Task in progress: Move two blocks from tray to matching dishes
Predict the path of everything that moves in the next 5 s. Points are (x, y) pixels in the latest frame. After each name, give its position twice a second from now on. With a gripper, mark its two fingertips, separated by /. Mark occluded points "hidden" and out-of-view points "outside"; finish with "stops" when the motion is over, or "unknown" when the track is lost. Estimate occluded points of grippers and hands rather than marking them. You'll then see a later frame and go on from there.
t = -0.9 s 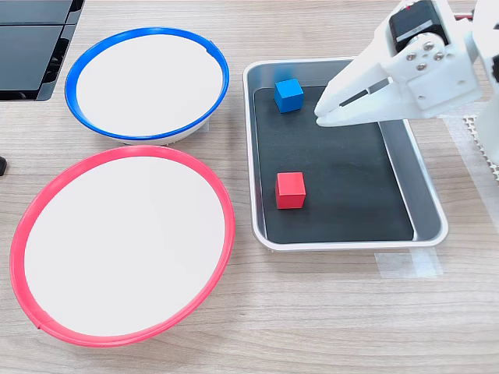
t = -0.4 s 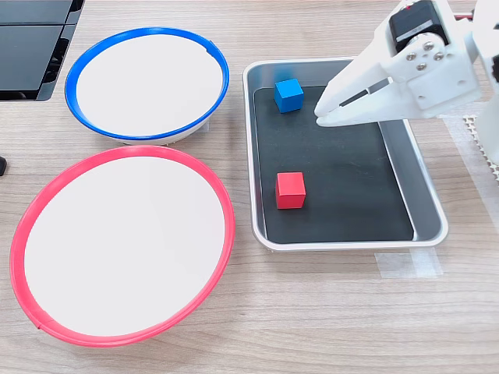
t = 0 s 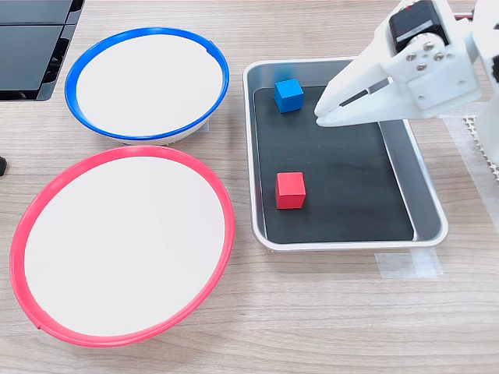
red cube: (290, 191) (290, 191) (294, 190) (242, 176) (181, 200) (121, 235) (109, 242) stops
blue cube: (288, 96) (288, 96) (288, 96) hidden hidden (288, 96) (288, 96) (292, 96) (275, 89) (150, 70) (149, 97)
gripper: (292, 122)/(292, 122) (316, 149)/(290, 144) (318, 191)/(285, 196) (299, 177)/(295, 178) (155, 242)/(113, 249) (295, 98)/(294, 99) (310, 75)/(283, 80) (295, 88)/(269, 93) (310, 84)/(306, 85) (145, 73)/(123, 62) (200, 65)/(198, 64)

